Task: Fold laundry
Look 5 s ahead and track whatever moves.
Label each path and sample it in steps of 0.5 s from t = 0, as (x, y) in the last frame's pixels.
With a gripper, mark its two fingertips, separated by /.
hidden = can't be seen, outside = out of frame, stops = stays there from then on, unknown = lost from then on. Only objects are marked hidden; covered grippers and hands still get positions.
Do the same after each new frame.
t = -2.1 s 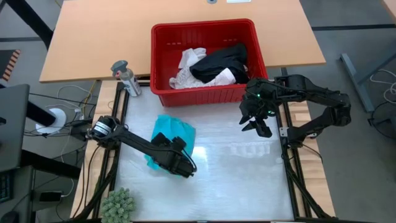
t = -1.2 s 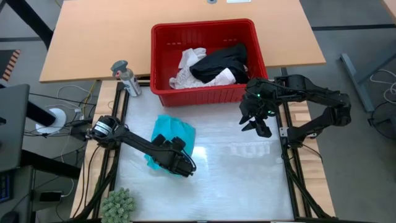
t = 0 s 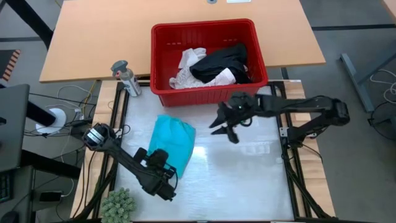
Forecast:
robot's left gripper: (158, 152)/(158, 152) (157, 154)/(157, 154) (156, 155)/(156, 155) (153, 160)/(153, 160) (150, 163)/(150, 163) (141, 162)/(141, 163) (140, 161)/(141, 162) (137, 158)/(142, 162) (124, 159)/(130, 161) (136, 159)/(138, 160) (138, 156)/(138, 156)
robot's right gripper: (211, 134)/(209, 128) (189, 141)/(188, 136) (169, 140)/(168, 136) (166, 143)/(165, 139) (167, 142)/(166, 139) stops

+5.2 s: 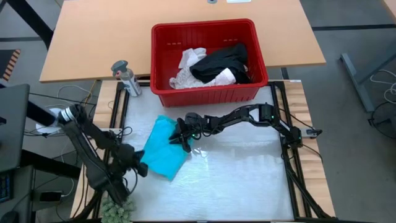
robot's left gripper: (144, 149)/(144, 149) (166, 153)/(166, 153) (162, 150)/(162, 150) (162, 151)/(162, 151) (165, 152)/(165, 152) (164, 152)/(164, 152) (169, 153)/(169, 153) (167, 150)/(167, 150) (161, 150)/(161, 150) stops
robot's right gripper: (170, 142)/(169, 139) (170, 143)/(170, 139) (170, 143)/(170, 139) (167, 132)/(166, 128) (159, 129)/(159, 126) (160, 126)/(160, 122) (162, 128)/(163, 125) (161, 127)/(161, 123) (161, 127)/(161, 124) (156, 138)/(156, 134) (160, 148)/(160, 144)

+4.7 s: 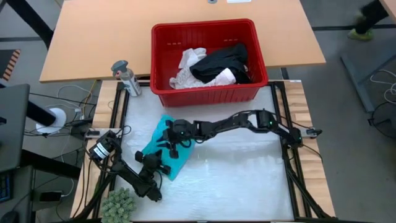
robot's left gripper: (162, 150)/(162, 150) (162, 151)/(162, 151) (167, 150)/(167, 150) (172, 151)/(172, 151) (171, 141)/(171, 141) (163, 139)/(163, 139) (156, 146)/(156, 146) (158, 142)/(158, 142) (177, 138)/(177, 138) (199, 146)/(199, 146) (195, 134)/(195, 134)
robot's right gripper: (157, 144)/(157, 140) (160, 147)/(161, 143) (159, 147)/(159, 143) (157, 140)/(156, 135) (203, 126)/(202, 121) (249, 122)/(248, 116) (255, 134)/(254, 128) (256, 134)/(254, 128) (257, 135)/(255, 129) (266, 140)/(265, 135) (273, 140)/(272, 134)

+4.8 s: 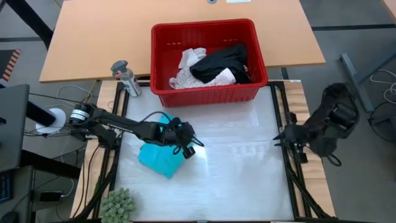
folded turquoise garment: (168, 145) (168, 145) (168, 145) (165, 144) (157, 139) (152, 134) (152, 134) (149, 133) (142, 128) stops
robot's left gripper: (194, 136)/(194, 136) (189, 135)/(189, 135) (180, 128)/(180, 128) (177, 135)/(177, 135) (155, 128)/(155, 128) (157, 118)/(157, 118) (173, 140)/(173, 140) (170, 144)/(170, 144) (162, 134)/(162, 134) (151, 154)/(151, 154) (144, 163)/(144, 163)
robot's right gripper: (273, 145)/(272, 140) (272, 151)/(270, 146) stops

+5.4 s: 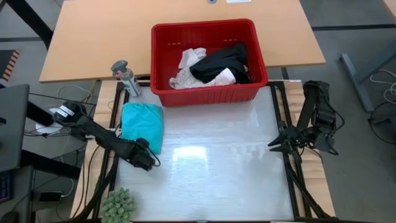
folded turquoise garment: (142, 128) (143, 124) (144, 120) stops
robot's left gripper: (138, 157)/(138, 157) (139, 139)/(139, 139) (146, 144)/(146, 144) (153, 137)/(153, 137) (173, 93)/(173, 93) (173, 74)/(175, 76) (191, 70)/(192, 72) (198, 53)/(201, 60) (213, 53)/(215, 60) (227, 68)/(227, 75) (225, 74)/(224, 81)
robot's right gripper: (269, 151)/(268, 146) (269, 151)/(268, 146) (269, 151)/(268, 146) (269, 149)/(267, 144) (270, 106)/(272, 102) (273, 88)/(277, 84) (258, 110)/(259, 105) (256, 117)/(258, 111) stops

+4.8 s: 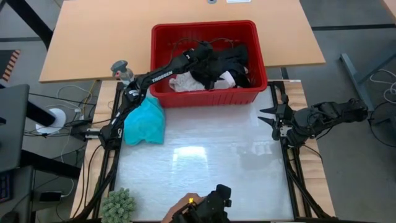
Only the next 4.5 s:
pale pink underwear: (222, 81) (222, 82) (222, 82) (220, 76) (213, 58) (201, 111) (200, 131) (201, 137) (200, 150) (198, 162)
robot's left gripper: (225, 73)/(224, 80) (226, 75)/(224, 82) (226, 77)/(225, 81) (227, 63)/(227, 63) (220, 38)/(220, 38) (204, 79)/(204, 79) (211, 138)/(211, 138) (214, 124)/(214, 124) (199, 163)/(199, 164) (189, 184)/(188, 190)
robot's right gripper: (257, 117)/(259, 111) (257, 117)/(259, 111) (257, 117)/(259, 111) (257, 117)/(259, 110) (262, 101)/(266, 96) (247, 110)/(251, 103) (237, 129)/(239, 122) (245, 131)/(246, 125) (237, 155)/(237, 148) (218, 164)/(219, 155)

